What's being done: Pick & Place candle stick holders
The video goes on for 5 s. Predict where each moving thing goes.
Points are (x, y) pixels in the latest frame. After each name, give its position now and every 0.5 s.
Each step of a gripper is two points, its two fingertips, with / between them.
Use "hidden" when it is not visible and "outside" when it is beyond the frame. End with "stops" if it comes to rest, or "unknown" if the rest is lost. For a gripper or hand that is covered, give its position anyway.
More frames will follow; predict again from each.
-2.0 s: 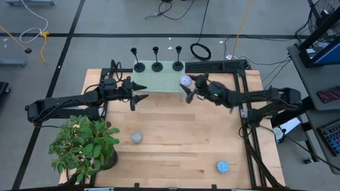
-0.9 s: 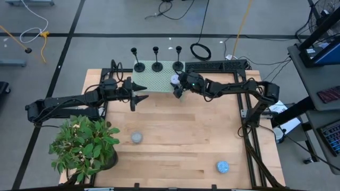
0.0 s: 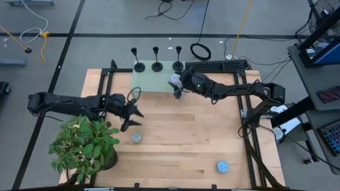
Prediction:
grey round candle tin: (137, 137) (137, 137) (137, 137) (137, 137) (137, 137) (138, 134) (143, 127) (150, 106) (150, 93) (148, 83) (145, 82)
robot's left gripper: (144, 117)/(142, 124) (141, 127)/(138, 135) (138, 125)/(136, 136) (138, 131)/(136, 142) (140, 132)/(137, 142) (141, 127)/(140, 137) (147, 122)/(146, 133) (152, 101)/(154, 112) (154, 80)/(158, 91) (147, 77)/(152, 85) (141, 76)/(147, 84)
robot's right gripper: (168, 82)/(175, 73) (165, 94)/(170, 84) (165, 107)/(168, 96) (165, 116)/(167, 104) (168, 118)/(169, 107) stops

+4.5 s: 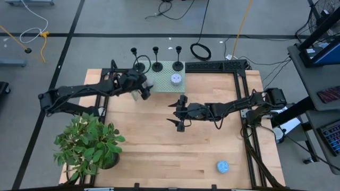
grey round candle tin: (148, 83) (145, 82) (142, 81) stops
robot's left gripper: (147, 77)/(152, 85) (141, 76)/(147, 84) (139, 78)/(145, 86) (138, 77)/(144, 86) (139, 76)/(145, 85) (138, 74)/(145, 83) (142, 79)/(146, 89) (150, 98)/(149, 108) (154, 108)/(154, 117) (161, 107)/(160, 117) (162, 107)/(161, 116)
robot's right gripper: (167, 118)/(168, 106) (167, 118)/(169, 107) (168, 119)/(170, 107) (168, 119)/(170, 107) (168, 119)/(170, 107) (168, 119)/(170, 107) (169, 121)/(170, 109) (190, 148)/(186, 136) (212, 165)/(205, 153) (225, 175)/(216, 164) (224, 175)/(215, 164)

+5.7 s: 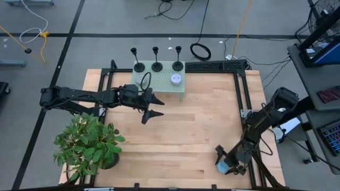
blue patterned round candle tin: (223, 167) (217, 159) (209, 134) (209, 130) (209, 131) (197, 119) (185, 106) (170, 92) (162, 84) (160, 81) (157, 80)
robot's left gripper: (164, 104)/(163, 114) (165, 104)/(164, 114) (163, 105)/(163, 115) (163, 105)/(163, 115) (163, 105)/(162, 115) (163, 105)/(162, 115) (151, 99)/(150, 109) (147, 94)/(147, 104) stops
robot's right gripper: (225, 176)/(216, 166) (215, 168)/(209, 157) (201, 139)/(203, 129) (201, 136)/(204, 127) (205, 137)/(208, 127) (202, 133)/(205, 125) (185, 112)/(188, 102) (158, 91)/(162, 82) (158, 81)/(163, 73) (153, 84)/(156, 75) (149, 83)/(152, 74)

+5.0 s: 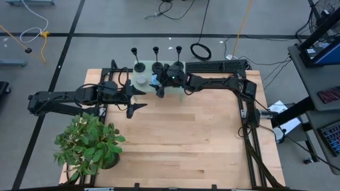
robot's left gripper: (146, 94)/(147, 104) (146, 94)/(147, 104) (145, 95)/(146, 105) (143, 90)/(145, 101) (133, 91)/(134, 95) (127, 94)/(127, 95) (133, 101)/(133, 101) (136, 103)/(136, 103) stops
robot's right gripper: (149, 83)/(152, 74) (151, 82)/(154, 74) (150, 82)/(154, 72) (150, 82)/(154, 71) (173, 92)/(175, 87) (197, 100)/(197, 100) (208, 104)/(208, 104) (210, 106)/(210, 106) stops

